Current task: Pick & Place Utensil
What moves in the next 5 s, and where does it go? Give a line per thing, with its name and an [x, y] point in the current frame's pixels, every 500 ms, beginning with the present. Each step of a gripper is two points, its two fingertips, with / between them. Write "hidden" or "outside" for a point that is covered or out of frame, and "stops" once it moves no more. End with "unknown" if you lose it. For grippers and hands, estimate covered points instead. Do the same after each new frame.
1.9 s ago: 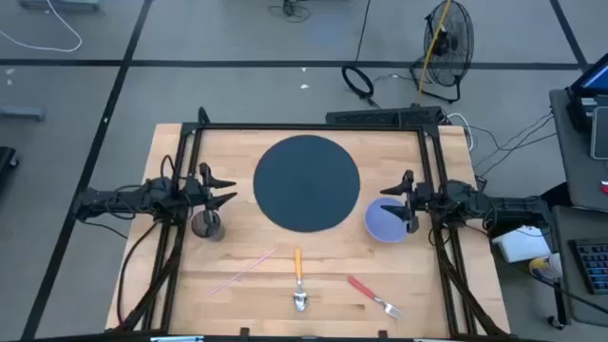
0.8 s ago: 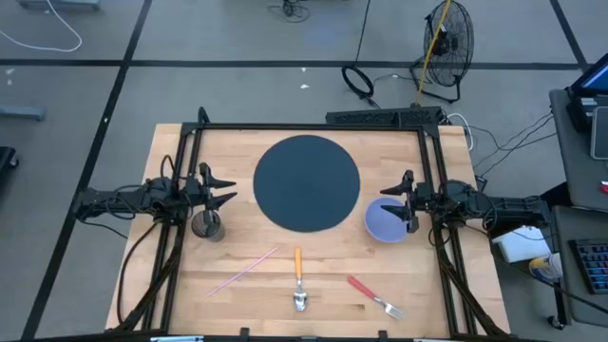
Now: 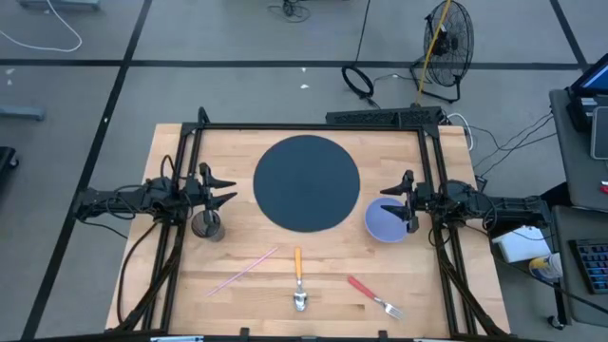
robot's right gripper: [380, 207]/[380, 194] [380, 207]/[380, 194] [380, 207]/[380, 194] [380, 207]/[380, 194] [382, 204]/[380, 193] [393, 195]/[389, 183] [374, 191]/[376, 179] [393, 189]/[401, 179] [399, 193]/[407, 184] [394, 202]/[401, 193] [396, 205]/[403, 197]

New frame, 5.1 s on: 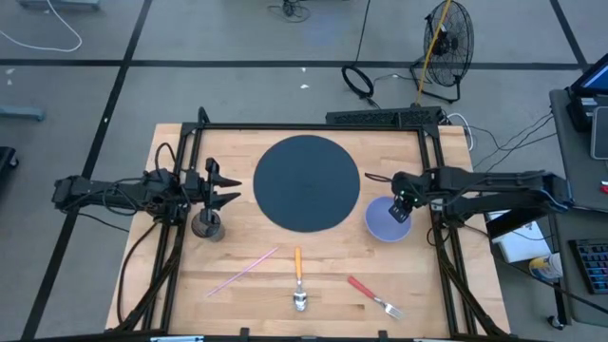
purple bowl: [388, 219] [388, 218] [371, 204] [354, 190] [336, 180] [326, 180] [320, 180] stops
robot's left gripper: [242, 184]/[242, 194] [242, 183]/[242, 193] [242, 183]/[242, 192] [243, 174]/[244, 184] [247, 174]/[249, 183] [247, 174]/[249, 183] [247, 175]/[249, 183] [249, 164]/[252, 171] [275, 157]/[279, 164] [293, 152]/[297, 161] [297, 154]/[304, 164]
robot's right gripper: [397, 205]/[403, 199] [397, 202]/[398, 201] [394, 198]/[394, 198] [369, 170]/[369, 170] [332, 161]/[332, 161] [330, 165]/[330, 165] [327, 165]/[328, 164] [323, 164]/[326, 160] [330, 159]/[334, 150] [363, 175]/[366, 165] [371, 209]/[369, 196]

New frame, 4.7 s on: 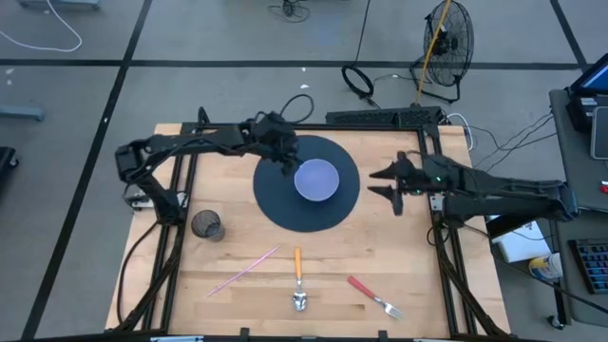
purple bowl: [316, 180] [316, 180] [316, 180] [314, 181] [311, 184] [308, 186] [297, 181] [284, 178] stops
robot's left gripper: [295, 150]/[302, 162] [298, 156]/[304, 166] [297, 161]/[303, 170] [295, 166]/[301, 175] [297, 168]/[299, 171] [299, 168]/[299, 169] [287, 163]/[287, 163] [273, 161]/[273, 161] [272, 162]/[272, 163] [272, 160]/[275, 164] [275, 153]/[281, 160]
robot's right gripper: [368, 187]/[370, 176] [371, 212]/[370, 199] stops

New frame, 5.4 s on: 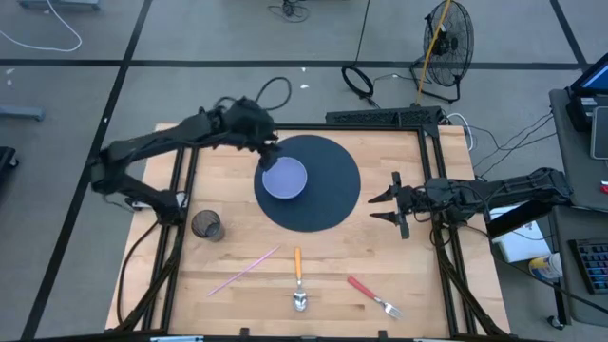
red-handled fork: [375, 297] [375, 297] [375, 297] [375, 297] [375, 297] [375, 297] [375, 297] [375, 297] [373, 289] [372, 278] [371, 274]
robot's left gripper: [278, 138]/[282, 148] [266, 182]/[267, 192] [265, 208]/[265, 219] stops
robot's right gripper: [370, 213]/[369, 202] [365, 226]/[362, 215] [352, 251]/[349, 241] [355, 277]/[355, 267] [363, 289]/[365, 279] [371, 298]/[373, 288] [369, 301]/[370, 291] [375, 286]/[376, 282] [377, 267]/[378, 265] [378, 262]/[380, 256] [381, 262]/[382, 260]

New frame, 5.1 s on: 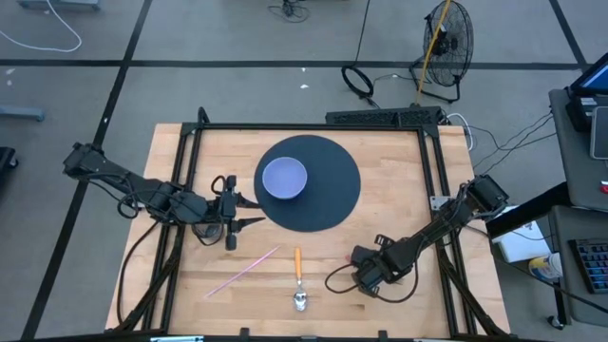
red-handled fork: [371, 274] [372, 276] [364, 267] [355, 258] [346, 249] [332, 242] [319, 235] [313, 231] [313, 228] stops
robot's left gripper: [266, 207]/[266, 217] [266, 207]/[266, 217] [266, 207]/[266, 217] [266, 207]/[266, 217] [271, 211]/[272, 221] [274, 213]/[274, 223] [288, 222]/[287, 232] [296, 217]/[294, 234] [305, 215]/[303, 235] [305, 218]/[304, 230] [305, 219]/[304, 227]
robot's right gripper: [380, 262]/[381, 260] [377, 259]/[377, 257] [373, 257]/[373, 255] [362, 248]/[362, 246] [342, 247]/[342, 244] [320, 238]/[320, 235] [308, 231]/[308, 228] [307, 231]/[307, 228] [306, 228]/[307, 225] stops

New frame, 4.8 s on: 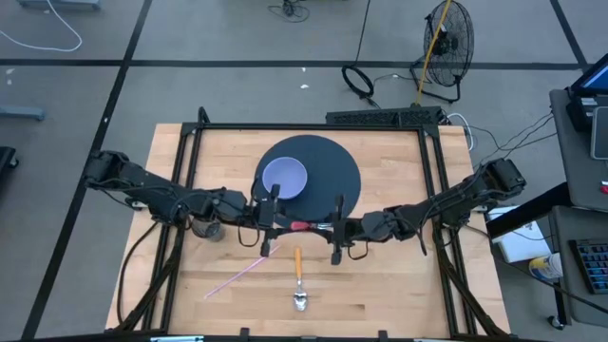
red-handled fork: [312, 226] [312, 225] [311, 224] [311, 223] [308, 219] [304, 211] [300, 203] [291, 176] [284, 156] stops
robot's left gripper: [305, 220]/[304, 228] [306, 217]/[304, 228] [306, 219]/[306, 224] [306, 218]/[306, 224] [306, 218]/[306, 223] [307, 216]/[306, 222] [305, 209]/[305, 215] [292, 168]/[294, 172] [281, 145]/[283, 148] stops
robot's right gripper: [306, 226]/[306, 222] [306, 225]/[306, 222] [305, 226]/[305, 223] [305, 227]/[305, 223] [305, 228]/[305, 222] [305, 228]/[307, 214] [310, 217]/[316, 198] [315, 224]/[319, 205] [327, 237]/[330, 219] stops

